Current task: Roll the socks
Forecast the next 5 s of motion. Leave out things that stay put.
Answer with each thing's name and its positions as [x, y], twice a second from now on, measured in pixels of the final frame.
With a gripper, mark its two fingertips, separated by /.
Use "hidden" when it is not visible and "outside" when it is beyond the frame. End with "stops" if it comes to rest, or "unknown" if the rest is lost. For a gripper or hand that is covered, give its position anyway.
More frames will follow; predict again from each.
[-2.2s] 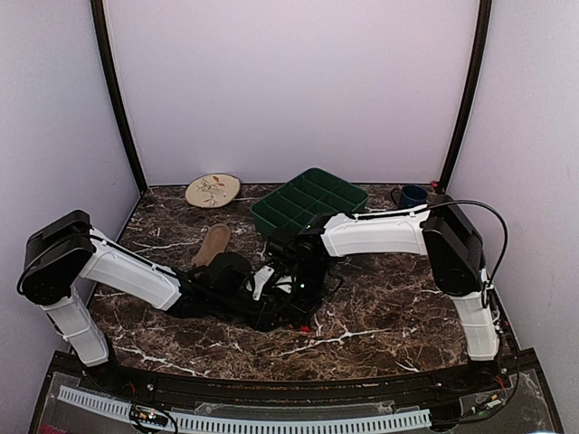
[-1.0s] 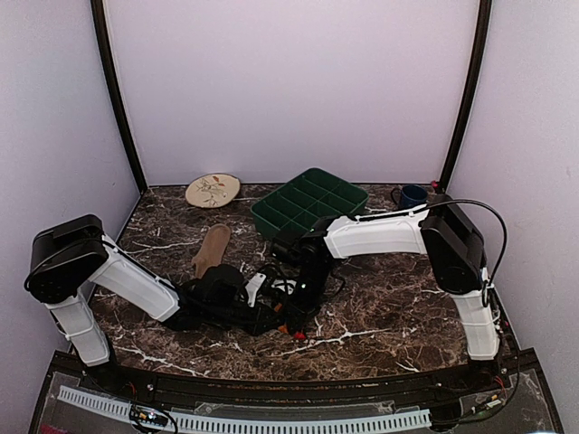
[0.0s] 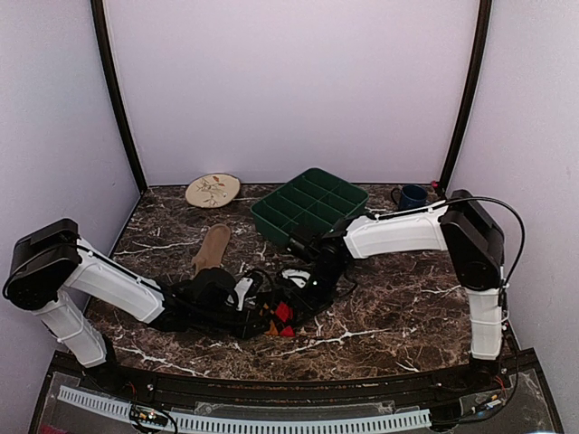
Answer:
black argyle sock: [276, 315] [274, 315] [274, 315] [274, 315] [274, 315] hidden hidden [257, 333] [260, 331] [263, 328] [264, 326]
robot's left gripper: [267, 326]/[268, 326] [265, 327]/[266, 327] [265, 328]/[266, 329] [264, 331]/[265, 331] [264, 332]/[265, 332] [262, 332]/[263, 332] [244, 328]/[255, 329] [228, 317]/[243, 318] [230, 322]/[242, 323] [235, 326]/[247, 330] [243, 327]/[257, 334]
robot's right gripper: [296, 324]/[305, 319] [306, 311]/[314, 303] [302, 337]/[307, 322] [284, 342]/[288, 322] [282, 344]/[283, 327] [276, 338]/[277, 332] [268, 335]/[268, 333] [263, 338]/[263, 337] [269, 343]/[270, 342] [264, 338]/[265, 337] [262, 335]/[262, 335]

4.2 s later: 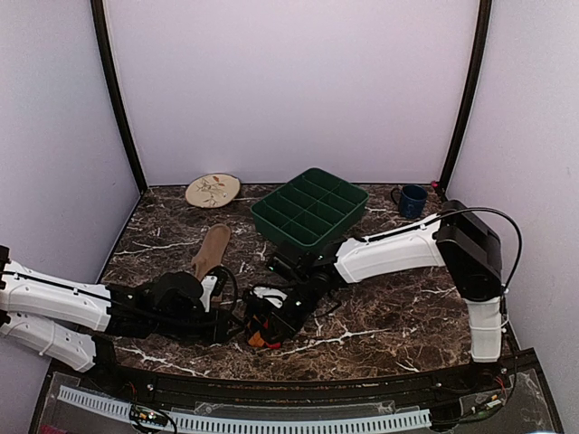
black argyle sock: [262, 329] [264, 327] [265, 325] [266, 324] [269, 324] [271, 325] [274, 327] [276, 328] [277, 330] stops
robot's left gripper: [232, 324]/[244, 326] [240, 329]/[253, 335] [243, 324]/[257, 333] [251, 327]/[261, 338] [251, 327]/[260, 342] [253, 327]/[261, 344] [255, 327]/[261, 344] [262, 334]/[266, 348] [267, 341]/[268, 345] [269, 344]/[269, 348] [269, 345]/[270, 348]
robot's right gripper: [269, 341]/[270, 341] [261, 333]/[262, 333] [259, 332]/[260, 332] [262, 331]/[262, 331] [264, 330]/[265, 331] [266, 332]/[267, 332] [269, 335]/[269, 335] [270, 337]/[271, 337] [273, 336]/[273, 336] [275, 331]/[280, 331] [284, 323]/[290, 323]

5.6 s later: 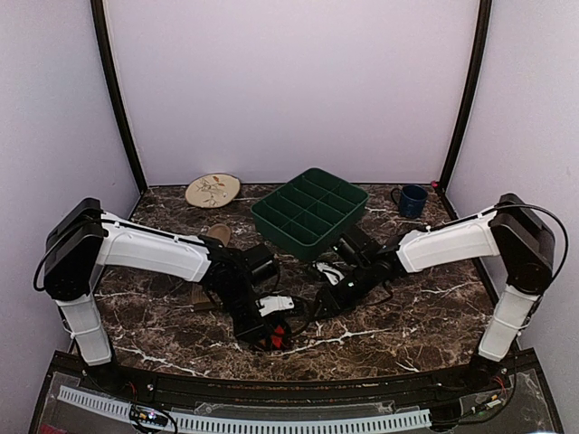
robot's left gripper: [267, 344]/[267, 347] [266, 343]/[266, 345] [267, 344]/[268, 346] [268, 344]/[269, 345] [268, 343]/[269, 344] [268, 343]/[269, 344] [267, 341]/[268, 342] [266, 339]/[267, 340] [261, 324]/[266, 330] [242, 306]/[249, 314] [226, 304]/[235, 312]
robot's right gripper: [311, 318]/[320, 316] [310, 325]/[319, 318] [290, 348]/[299, 332] [282, 359]/[287, 334] [282, 361]/[282, 335] [283, 354]/[281, 332] [280, 345]/[279, 335] [278, 340]/[278, 335] [276, 339]/[276, 334] [274, 342]/[275, 338] [273, 342]/[274, 339]

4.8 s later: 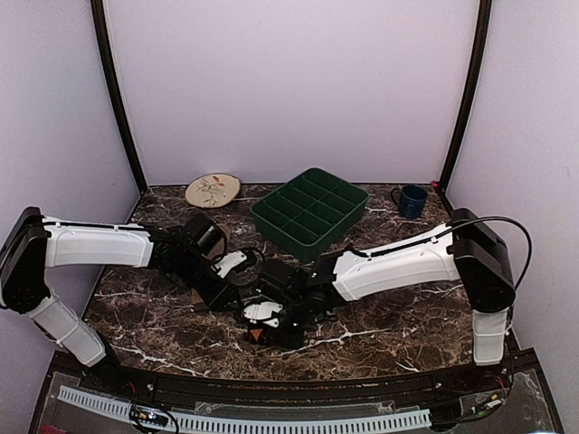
black argyle sock: [266, 335] [265, 332] [269, 329] [274, 328] [276, 328] [277, 328] [278, 328] [280, 329] [282, 330] [284, 332] [286, 333]
robot's left gripper: [234, 300]/[242, 309] [226, 296]/[234, 305] [241, 303]/[247, 313] [256, 312]/[260, 328] [261, 321]/[263, 339] [264, 315]/[264, 334] [267, 320]/[266, 338] [272, 323]/[271, 338] [274, 328]/[273, 335] [277, 329]/[276, 334] [283, 335]/[282, 339]
robot's right gripper: [273, 343]/[274, 339] [273, 342]/[274, 339] [279, 335]/[281, 334] [281, 335]/[283, 335] [283, 334]/[284, 334] [283, 334]/[284, 334] [282, 333]/[284, 333] [283, 334]/[284, 334] [285, 332]/[287, 332] [287, 330]/[292, 330] [297, 319]/[305, 320]

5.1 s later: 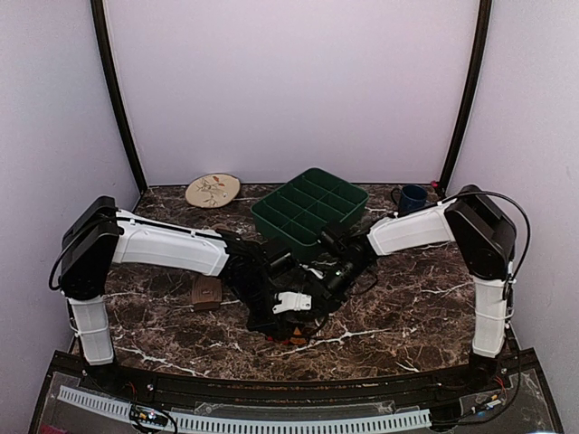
robot's left gripper: [283, 336]/[282, 340] [283, 337]/[283, 340] [283, 340]/[283, 343] [283, 340]/[283, 343] [284, 340]/[284, 343] [284, 340]/[284, 343] [284, 340]/[284, 343] [284, 340]/[284, 343] [283, 340]/[283, 344] [280, 336]/[282, 342] [272, 330]/[276, 336]
robot's right gripper: [298, 319]/[307, 319] [323, 315]/[333, 312] [327, 320]/[339, 310] [321, 336]/[331, 319] [312, 371]/[315, 351] [296, 364]/[296, 342] [300, 353]/[299, 331] [298, 350]/[297, 330] [293, 346]/[292, 333] [292, 344]/[292, 336] [289, 344]/[290, 336]

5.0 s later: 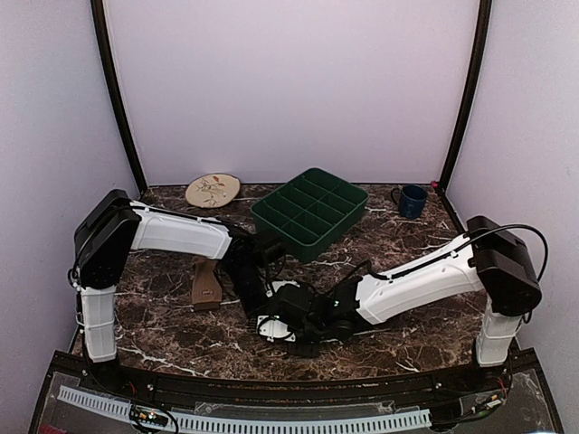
black argyle sock: hidden hidden [277, 338] [289, 333] [287, 231] [304, 209] [309, 212] [310, 219] [311, 225] stops
robot's left gripper: [271, 329]/[275, 336] [259, 315]/[265, 321] [245, 308]/[253, 314] [244, 283]/[253, 290] [238, 257]/[248, 264] [233, 249]/[243, 255] [231, 247]/[242, 253] [231, 247]/[242, 252] [230, 246]/[242, 252] [229, 246]/[241, 252] [211, 248]/[225, 254]
robot's right gripper: [289, 344]/[289, 336] [286, 343]/[287, 337] [285, 349]/[287, 343] [294, 340]/[297, 337] [286, 241]/[290, 239] [305, 204]/[309, 202] [317, 216]/[321, 213] [318, 231]/[322, 228] [312, 234]/[321, 227] [312, 231]/[322, 223] [315, 195]/[328, 188]

